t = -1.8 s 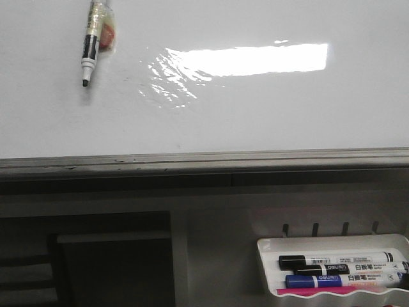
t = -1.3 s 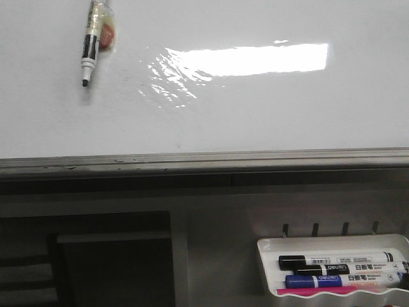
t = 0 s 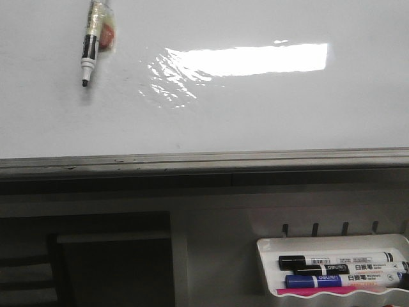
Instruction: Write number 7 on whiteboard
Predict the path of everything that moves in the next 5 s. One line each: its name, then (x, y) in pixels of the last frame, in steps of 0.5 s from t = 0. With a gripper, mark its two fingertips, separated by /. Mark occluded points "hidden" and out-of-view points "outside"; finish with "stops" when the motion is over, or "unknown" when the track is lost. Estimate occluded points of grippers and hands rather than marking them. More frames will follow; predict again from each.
black whiteboard marker with taped red magnet: (93, 35) (93, 35) (93, 35) (93, 35) (93, 35) (92, 22) (92, 9) (170, 23) (220, 61) (220, 56) (229, 46)
left gripper: outside outside outside outside (107, 49)/(69, 59) (104, 40)/(79, 46) (100, 31)/(89, 33) (166, 75)/(152, 71) (202, 123)/(189, 112) (206, 114)/(192, 105) (175, 46)/(159, 41)
right gripper: outside outside outside outside outside outside outside (363, 11)/(371, 2) (297, 37)/(313, 10) (276, 38)/(270, 7) (277, 25)/(264, 5)

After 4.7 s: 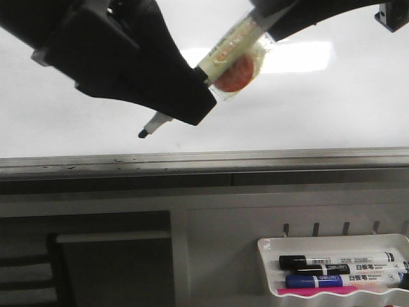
black whiteboard marker with taped red magnet: (220, 56) (234, 40) (240, 11) (251, 3) (265, 7) (279, 12) (281, 91) (263, 37) (245, 31) (246, 33) (247, 35)
left gripper: (206, 113)/(193, 104) (153, 1)/(137, 0) outside outside outside outside outside outside (210, 47)/(198, 61) (220, 58)/(207, 66) (230, 69)/(216, 71)
right gripper: (271, 33)/(257, 8) (281, 19)/(268, 3) outside outside outside (319, 3)/(308, 0) (321, 83)/(305, 72) (318, 19)/(304, 5) (300, 6)/(291, 0) stops

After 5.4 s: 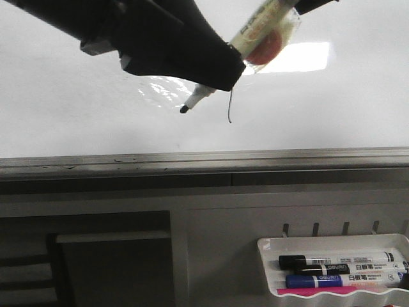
black whiteboard marker with taped red magnet: (248, 37) (192, 18) (94, 15) (76, 38) (101, 42) (102, 46) stops
left gripper: (238, 78)/(224, 74) (196, 40)/(181, 41) (111, 23)/(96, 27) (89, 56)/(74, 64) (120, 59)/(97, 69) (130, 61)/(98, 75) outside outside outside outside outside
right gripper: (299, 10)/(289, 0) (298, 10)/(307, 0) outside outside outside outside outside outside outside outside outside

